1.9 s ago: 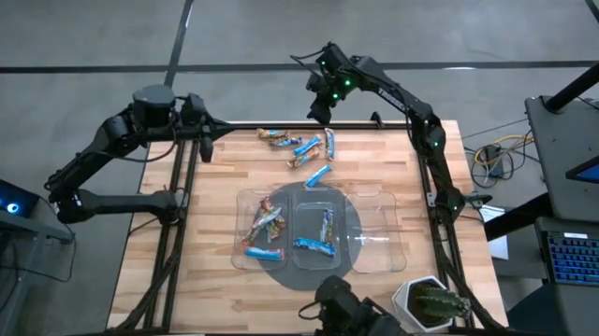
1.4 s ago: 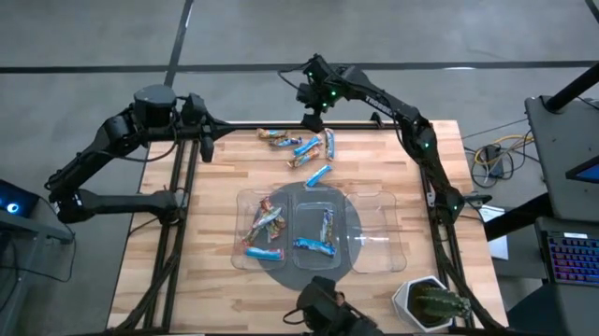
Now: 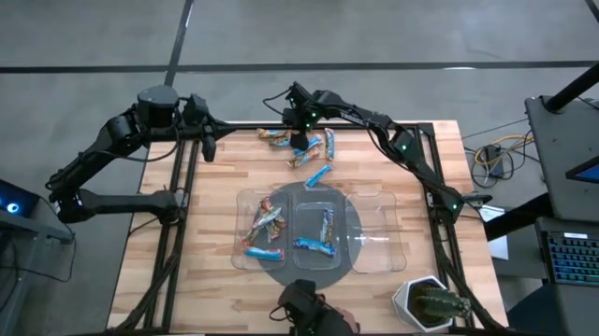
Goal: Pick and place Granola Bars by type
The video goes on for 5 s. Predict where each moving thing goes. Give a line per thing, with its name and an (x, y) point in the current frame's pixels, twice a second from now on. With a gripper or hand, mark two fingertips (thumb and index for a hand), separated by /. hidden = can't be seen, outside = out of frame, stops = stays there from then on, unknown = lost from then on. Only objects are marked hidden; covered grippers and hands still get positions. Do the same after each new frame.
robot's right gripper: (290, 142)/(291, 131) (293, 144)/(295, 133) (297, 144)/(299, 134) (298, 144)/(297, 133) (297, 144)/(296, 134) (295, 143)/(295, 132) (284, 129)/(286, 118) (264, 95)/(269, 85) (261, 113)/(266, 105) (279, 138)/(282, 130) (289, 142)/(289, 132)

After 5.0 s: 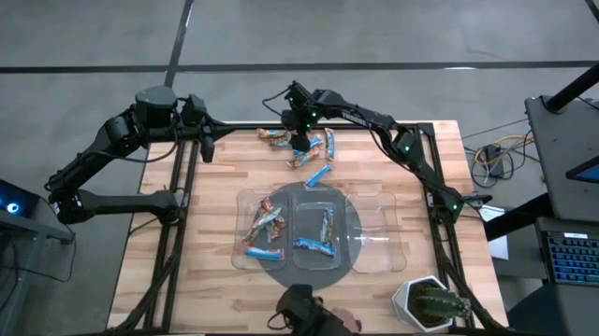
human hand: (326, 318)/(319, 300) (332, 314)/(327, 295) (333, 314)/(327, 296) (333, 315)/(327, 298) (333, 315)/(328, 301) (334, 315)/(328, 302) (335, 315)/(329, 302) (336, 316)/(331, 303) stops
robot's right gripper: (289, 142)/(289, 132) (297, 142)/(297, 133) (299, 145)/(299, 135) (298, 145)/(298, 136) (299, 146)/(299, 142) (299, 144)/(299, 144) (300, 139)/(300, 139) (298, 132)/(298, 132) (301, 134)/(301, 134) (306, 138)/(306, 138) (298, 137)/(299, 134)

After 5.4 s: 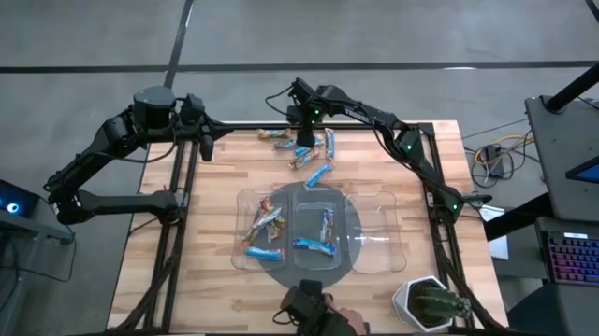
robot's right gripper: (298, 137)/(299, 126) (295, 141)/(296, 131) (296, 143)/(297, 133) (297, 141)/(298, 132) (301, 149)/(302, 140) (300, 148)/(301, 139) (298, 148)/(299, 139) (297, 149)/(298, 140) (298, 146)/(298, 143) (300, 145)/(300, 145) (298, 141)/(298, 141)

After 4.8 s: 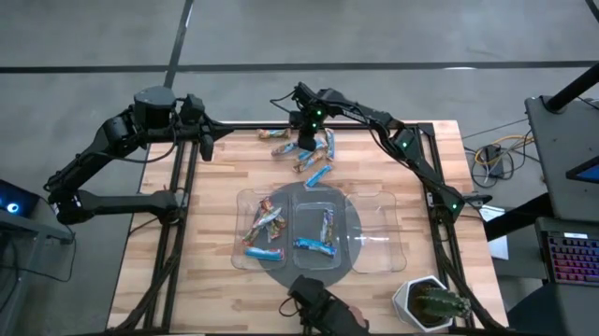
robot's left gripper: (233, 129)/(233, 129) (233, 129)/(233, 129) (233, 129)/(233, 129) (234, 129)/(234, 129) (235, 124)/(235, 124) (238, 117)/(238, 117) (234, 125)/(234, 125) (231, 120)/(231, 120) (236, 120)/(236, 120) (243, 119)/(243, 121) (256, 113)/(259, 123)
robot's right gripper: (298, 141)/(298, 141) (301, 140)/(301, 140) (287, 141)/(287, 141) (286, 143)/(286, 143) (283, 137)/(283, 137) (284, 113)/(284, 113) (307, 91)/(307, 91) (325, 77)/(325, 77) (342, 104)/(342, 104) (358, 119)/(358, 118) (359, 122)/(360, 113)

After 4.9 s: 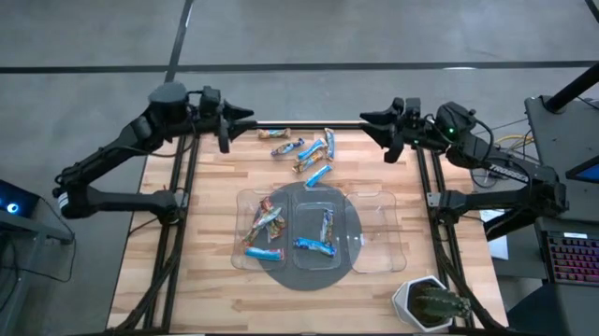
blue granola bar: (287, 147) (287, 147) (287, 147) (287, 147) (286, 146) (285, 146) (285, 143) (286, 132) (292, 127) (298, 125) (305, 124)
robot's left gripper: (254, 113)/(257, 121) (269, 105)/(273, 116) (281, 122)/(286, 131) (282, 138)/(287, 146) (282, 147)/(286, 154) (280, 149)/(284, 156) (281, 151)/(281, 152) (280, 140)/(280, 141) (289, 131)/(289, 132) (290, 130)/(290, 132) (298, 127)/(298, 129)
robot's right gripper: (359, 122)/(360, 115) (358, 121)/(360, 110) (357, 124)/(359, 114) (355, 128)/(358, 117) (355, 129)/(358, 118) (355, 129)/(358, 118) (355, 129)/(358, 118) (355, 129)/(358, 118) (355, 128)/(358, 118) (358, 123)/(359, 112) (339, 125)/(341, 114)

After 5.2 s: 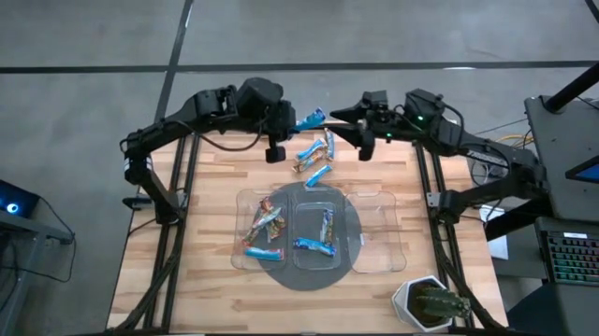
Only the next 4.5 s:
blue granola bar: (306, 123) (302, 124) (301, 125) (307, 124) (312, 122) (313, 121) (312, 121) (312, 121) (312, 143) (311, 180)
robot's left gripper: (298, 128)/(298, 130) (296, 127)/(296, 129) (294, 127)/(294, 129) (297, 126)/(297, 128) (303, 125)/(303, 128) (305, 128)/(305, 131) (305, 128)/(305, 130) (305, 124)/(305, 132) (285, 111)/(287, 124) (276, 119)/(278, 132)
robot's right gripper: (329, 125)/(330, 114) (315, 126)/(318, 114) (314, 126)/(317, 114) (314, 126)/(317, 115) (314, 126)/(317, 115) (314, 121)/(316, 114) (315, 119)/(315, 118) (315, 118)/(315, 118) (316, 134)/(316, 133) (310, 183)/(310, 182)

